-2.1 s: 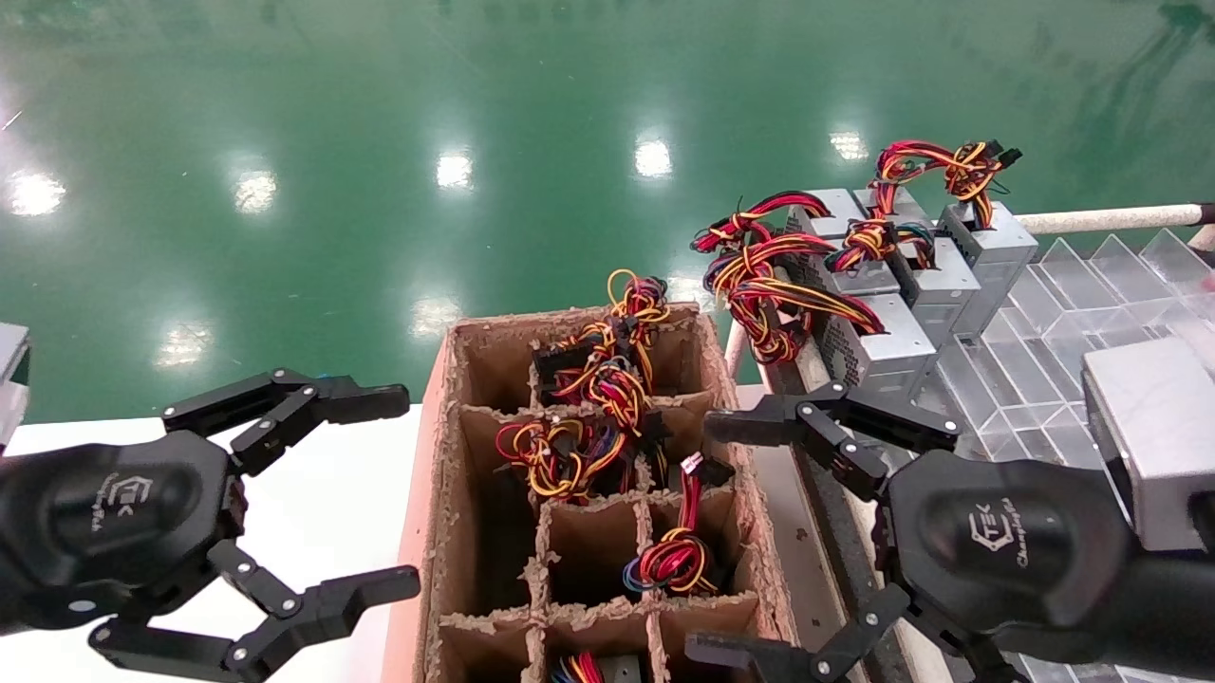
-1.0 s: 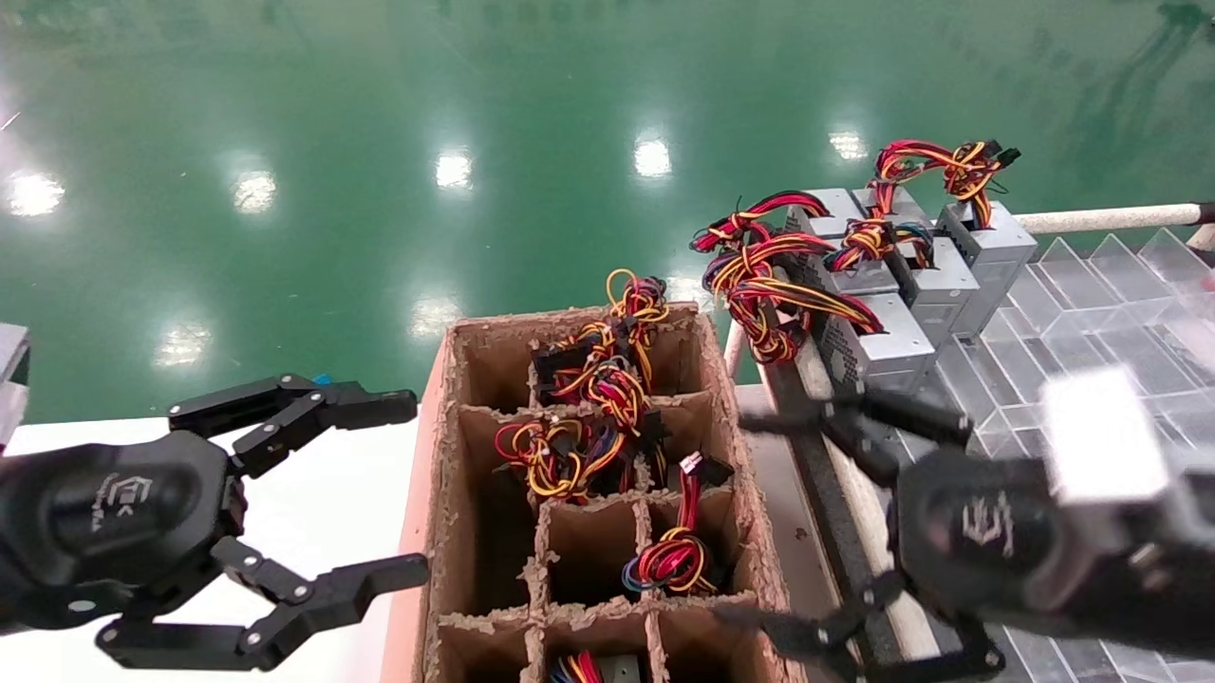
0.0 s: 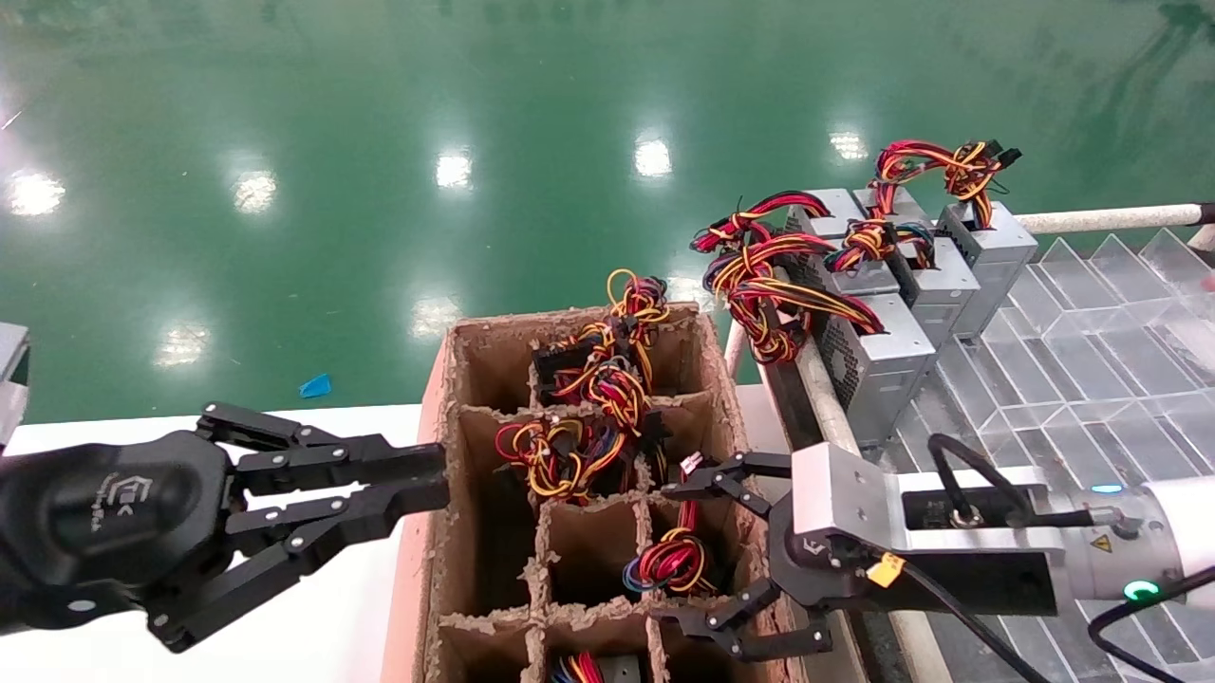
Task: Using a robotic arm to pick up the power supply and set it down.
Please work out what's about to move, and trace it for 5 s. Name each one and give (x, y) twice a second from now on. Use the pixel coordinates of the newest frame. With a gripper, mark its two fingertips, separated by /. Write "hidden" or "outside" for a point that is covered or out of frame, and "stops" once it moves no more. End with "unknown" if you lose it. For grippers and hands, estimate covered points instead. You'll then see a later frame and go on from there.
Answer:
gray power supply with bundled wires: (681, 579) (681, 579) (681, 579) (697, 565) (716, 494) (764, 278) (987, 184) (1103, 229) (1072, 281) (1042, 311) (1050, 306)
robot's right gripper: (678, 619)/(683, 518) (675, 604)/(677, 545) (688, 584)/(689, 565) (712, 557)/(711, 551) (743, 372)/(742, 365) (905, 67)/(907, 56) outside outside outside (1204, 162)/(1208, 156) outside

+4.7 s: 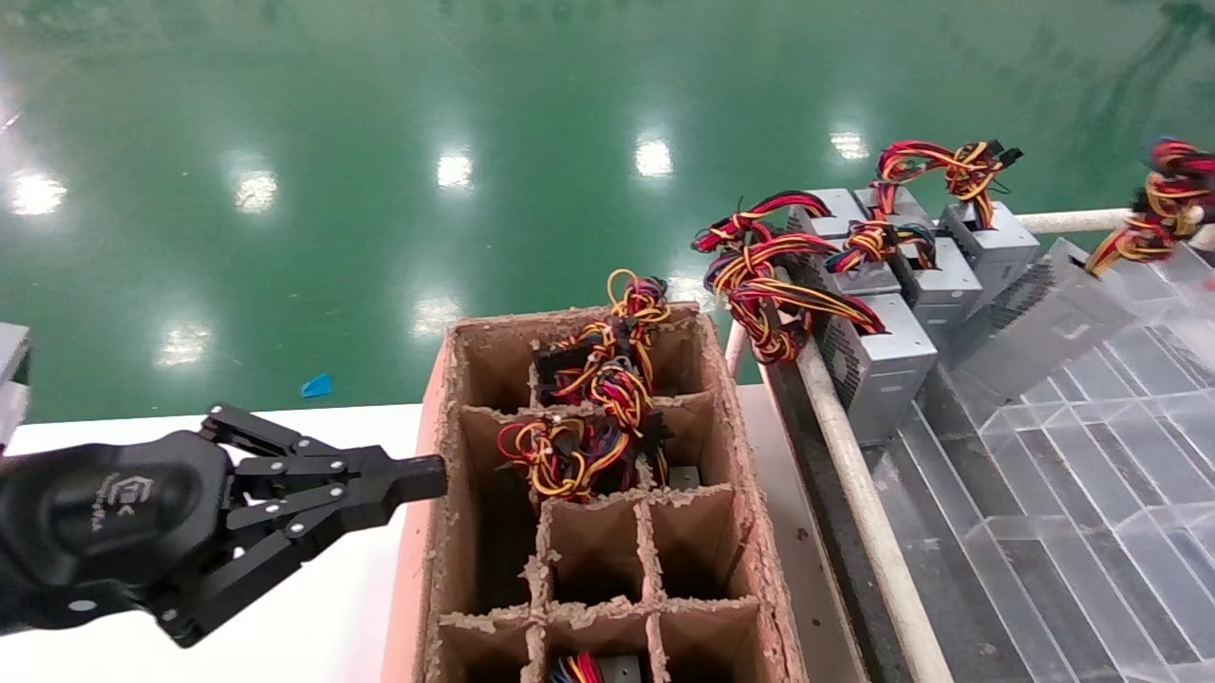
gray power supply with bundled wires: (1048, 313) (1052, 301) (1046, 301) (1028, 313) (1019, 315) stops
robot's left gripper: (444, 473)/(443, 464) (444, 473)/(443, 464) (444, 473)/(443, 464) (444, 473)/(443, 464) (444, 473)/(443, 464) (444, 473)/(443, 464) (444, 473)/(443, 464) (444, 473)/(443, 464) (444, 475)/(443, 461) (442, 500)/(438, 440) (428, 544)/(420, 410)
robot's right gripper: outside outside (1142, 179)/(1146, 174) (1112, 190)/(1115, 185) (1079, 206)/(1082, 201) (1111, 169)/(1123, 149) (1176, 77)/outside (1090, 117)/outside (957, 212)/(1021, 92) (835, 352)/(872, 232) (739, 585)/(749, 424)

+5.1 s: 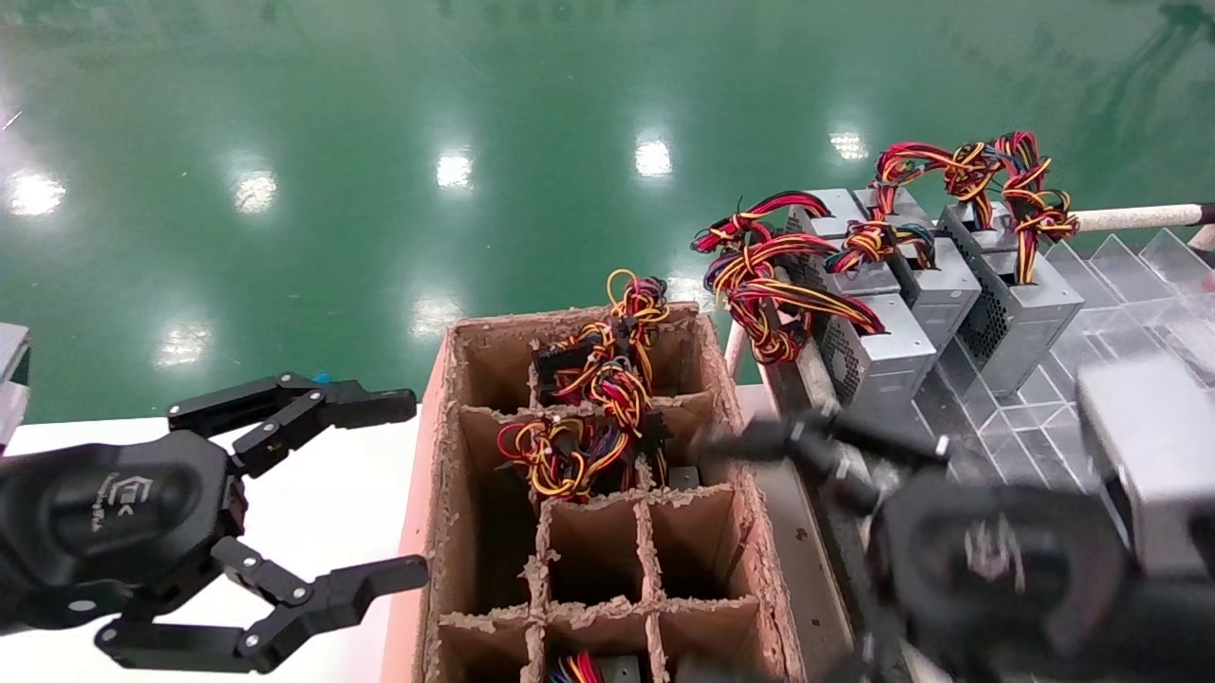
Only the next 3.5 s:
robot's left gripper: (424, 552)/(415, 405) (412, 571)/(404, 395) stops
robot's right gripper: (729, 632)/(734, 457) (721, 674)/(722, 486) (725, 652)/(728, 471) stops

